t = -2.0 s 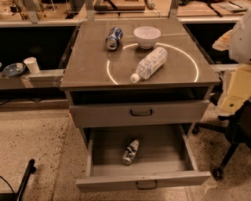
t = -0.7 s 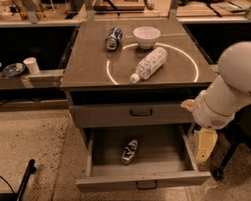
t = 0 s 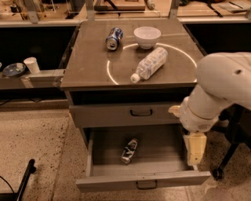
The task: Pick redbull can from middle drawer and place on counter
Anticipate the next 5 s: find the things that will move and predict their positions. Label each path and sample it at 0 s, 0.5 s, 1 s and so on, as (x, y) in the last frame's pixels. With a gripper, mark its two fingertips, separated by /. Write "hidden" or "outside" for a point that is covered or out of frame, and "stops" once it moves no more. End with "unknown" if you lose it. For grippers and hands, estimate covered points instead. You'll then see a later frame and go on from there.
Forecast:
yellow-fingered robot gripper: (169, 110)/(192, 164) (148, 124)/(185, 174) (137, 134)/(182, 179) (127, 137)/(171, 175) (114, 140)/(155, 168) (110, 141)/(151, 165) (109, 142)/(150, 164) (106, 144)/(147, 162) (106, 144)/(144, 161) (105, 146)/(141, 159) (111, 149)/(137, 159)

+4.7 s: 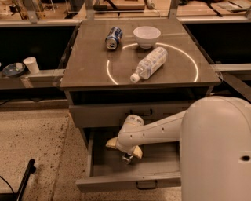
silver Red Bull can: (130, 152) (129, 152) (129, 152) (130, 152) (131, 153) (131, 153) (131, 148) (133, 141) (154, 124) (177, 93) (183, 73)
yellow-fingered robot gripper: (106, 146)/(140, 159) (114, 150)/(136, 159) (119, 154)/(135, 161) (122, 155)/(135, 163) (122, 154)/(134, 164) (123, 154)/(134, 165) (122, 149)/(133, 160) (123, 145)/(134, 154) (142, 129)/(153, 140) (162, 97)/(174, 111) (165, 76)/(179, 93)

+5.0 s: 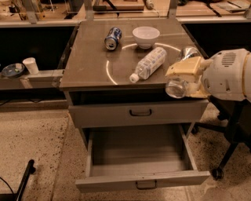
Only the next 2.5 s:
silver Red Bull can: (183, 73) (200, 61) (199, 56) (190, 56) (177, 60) (174, 62)
yellow-fingered robot gripper: (165, 76)/(179, 93) (181, 66)/(198, 81) (182, 61)/(200, 73) (174, 59)/(193, 70) (164, 61)/(181, 72) (161, 57)/(184, 74)

